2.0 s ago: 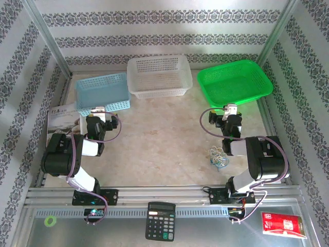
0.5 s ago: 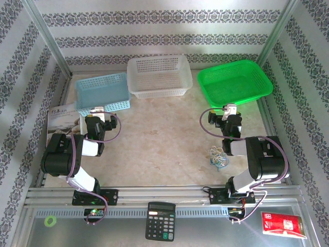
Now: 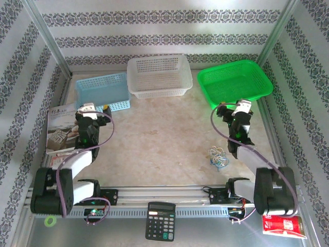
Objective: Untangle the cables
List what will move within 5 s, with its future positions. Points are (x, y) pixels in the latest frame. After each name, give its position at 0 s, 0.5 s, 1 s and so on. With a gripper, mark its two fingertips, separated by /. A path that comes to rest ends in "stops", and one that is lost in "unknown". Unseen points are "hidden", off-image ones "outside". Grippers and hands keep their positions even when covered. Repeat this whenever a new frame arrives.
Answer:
blue cable: (221, 161) (221, 161) (221, 161) (221, 161) (221, 161) (200, 154) (180, 147) (172, 143) stops
white cable: (216, 154) (216, 154) (216, 154) (216, 154) (216, 154) (191, 153) (166, 152) (155, 154) stops
white cable: (218, 157) (218, 157) (218, 157) (218, 157) (218, 157) (196, 152) (173, 148) (165, 145) stops
blue cable: (218, 162) (218, 162) (218, 162) (218, 162) (218, 162) (199, 155) (179, 148) (171, 144) stops
yellow cable: (215, 156) (215, 156) (215, 156) (215, 156) (215, 156) (193, 151) (170, 146) (161, 142) stops
green cable: (219, 159) (219, 159) (219, 159) (219, 159) (219, 159) (198, 153) (177, 146) (168, 142) stops
robot's left gripper: (86, 109)/(105, 106) (97, 107)/(114, 103) (131, 124)/(147, 124) (138, 125)/(154, 124) (139, 124)/(155, 124) (140, 124)/(155, 124) (136, 121)/(152, 121) (128, 122)/(144, 120) (133, 128)/(149, 126) stops
robot's right gripper: (225, 103)/(243, 108) (224, 106)/(232, 111) (214, 136)/(225, 139) (214, 143)/(223, 145) (210, 144)/(222, 147) (208, 149)/(220, 155) (170, 137)/(181, 140) (163, 122)/(172, 125) (184, 143)/(189, 145) (184, 145)/(188, 146) (182, 142)/(185, 143)

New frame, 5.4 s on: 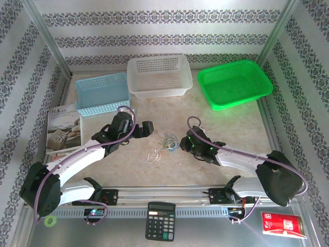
blue cable: (172, 143) (172, 143) (172, 143) (172, 143) (172, 143) (172, 143) (172, 142) (171, 140) (167, 133) (164, 131) (164, 131)
blue cable: (171, 144) (171, 144) (171, 144) (171, 144) (171, 144) (171, 144) (171, 143) (170, 141) (167, 136) (164, 134) (164, 134)
green cable: (168, 142) (168, 142) (168, 142) (168, 142) (168, 142) (168, 142) (168, 141) (167, 140) (165, 136) stops
robot's left gripper: (135, 127)/(152, 126) (136, 127)/(152, 126) (136, 127)/(152, 126) (135, 127)/(152, 125) (135, 127)/(151, 125) (135, 127)/(151, 125) (135, 127)/(151, 125) (137, 126)/(153, 126) (149, 123)/(160, 127) (159, 116)/(166, 122) (163, 118)/(167, 122)
robot's right gripper: (182, 143)/(185, 144) (182, 145)/(184, 146) (182, 142)/(182, 142) (181, 138)/(187, 140) (181, 143)/(186, 144) (181, 145)/(185, 146) (183, 145)/(184, 146) (180, 132)/(180, 132) (172, 119)/(172, 119) (167, 114)/(168, 114) (165, 114)/(165, 114)

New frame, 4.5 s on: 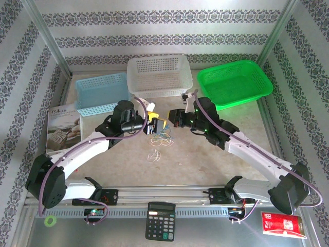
blue cable: (164, 131) (164, 131) (162, 129) (161, 127) (159, 125) (161, 123) (162, 121) (164, 118) (164, 114) (165, 109) (159, 98)
yellow cable: (158, 138) (157, 139) (157, 138) (156, 136) (155, 135) (157, 134) (159, 134) (161, 134) (163, 132) (165, 131) (166, 130)
green cable: (162, 135) (162, 135) (161, 133) (160, 132) (158, 130) (161, 130) (164, 131) (166, 132) (168, 132) (170, 133) (171, 134)
robot's left gripper: (159, 116)/(166, 122) (163, 118)/(167, 122) (166, 117)/(166, 117) (166, 116)/(166, 116) (166, 115)/(166, 115) (166, 112)/(166, 112) (165, 101)/(165, 101) (164, 101)/(164, 101) (165, 102)/(165, 102) (165, 94)/(165, 94) (158, 73)/(158, 73)
robot's right gripper: (168, 114)/(168, 114) (165, 114)/(165, 114) (165, 110)/(169, 111) (172, 131)/(181, 131) (160, 128)/(169, 126) (168, 133)/(168, 133) (170, 138)/(176, 138) (174, 135)/(183, 135) (163, 128)/(172, 125) (170, 135)/(175, 135) (171, 135)/(178, 136)

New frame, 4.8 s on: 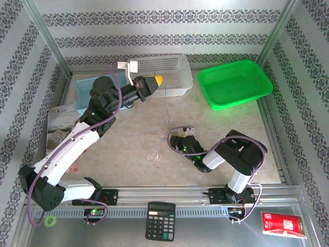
blue cable: (165, 106) (149, 85) (124, 77) (99, 76) (103, 91) (108, 93) (112, 94) stops
white cable: (154, 156) (154, 156) (154, 156) (154, 156) (154, 156) (154, 156) (154, 156) (154, 156) (154, 156) (154, 156) (160, 145)
robot's left gripper: (162, 78)/(162, 78) (151, 65)/(151, 65) (117, 54)/(117, 54) (100, 55)/(100, 55) (98, 64)/(98, 64) (91, 70)/(105, 65) (110, 81)/(123, 76) (130, 123)/(143, 119) (130, 128)/(143, 124) (129, 127)/(142, 123) (132, 126)/(144, 123)
robot's right gripper: (173, 136)/(178, 137) (170, 135)/(178, 136) (171, 131)/(180, 132) (179, 131)/(189, 131) (186, 132)/(200, 134) (183, 130)/(195, 131) (179, 132)/(186, 133) (176, 138)/(182, 138) (158, 148)/(165, 147) (156, 149)/(158, 149) (161, 134)/(161, 134)

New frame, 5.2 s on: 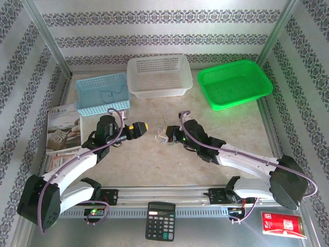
white cable: (163, 137) (164, 134) (164, 131) (164, 129) (164, 126) (162, 118) (160, 114) (157, 100) (158, 104) (160, 108) (160, 110)
robot's left gripper: (137, 128)/(147, 126) (148, 132)/(157, 132) (153, 137)/(160, 137) (154, 135)/(161, 134) (160, 130)/(160, 130) (155, 116)/(155, 116) (155, 110)/(155, 110) (153, 97)/(153, 97) (152, 98)/(152, 98) (154, 104)/(154, 104) (154, 104)/(154, 104)
robot's right gripper: (167, 129)/(167, 129) (170, 126)/(170, 126) (170, 124)/(170, 124) (169, 120)/(169, 120) (176, 120)/(176, 120) (183, 125)/(183, 125) (171, 134)/(171, 134) (168, 141)/(170, 141) (174, 135)/(180, 136) (170, 106)/(177, 107) (160, 105)/(167, 105)

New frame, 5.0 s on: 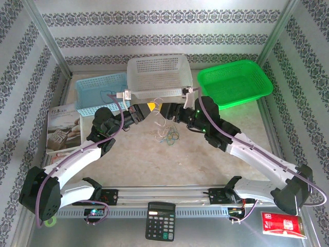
white cable: (160, 110) (160, 109) (190, 92) (220, 76) (218, 89) (215, 102) (210, 107) (211, 109) (213, 110) stops
green plastic basket: (234, 84) (234, 84) (234, 84) (234, 84) (234, 84) (234, 87) (228, 97) (226, 100) stops
robot's left gripper: (154, 104)/(154, 104) (155, 104)/(155, 104) (153, 106)/(157, 106) (153, 106)/(159, 106) (154, 105)/(160, 105) (154, 105)/(160, 105) (153, 104)/(159, 104) (152, 106)/(159, 106) (147, 113)/(157, 112) (142, 126)/(155, 124) (142, 124)/(156, 123)
robot's right gripper: (160, 105)/(167, 106) (163, 95)/(163, 95) (196, 56)/(196, 56) (230, 50)/(230, 50) (218, 76)/(218, 77) (212, 98)/(212, 98) (199, 103)/(200, 103) (214, 82)/(221, 87) (188, 113)/(196, 115) (179, 130)/(186, 131) (176, 126)/(182, 127)

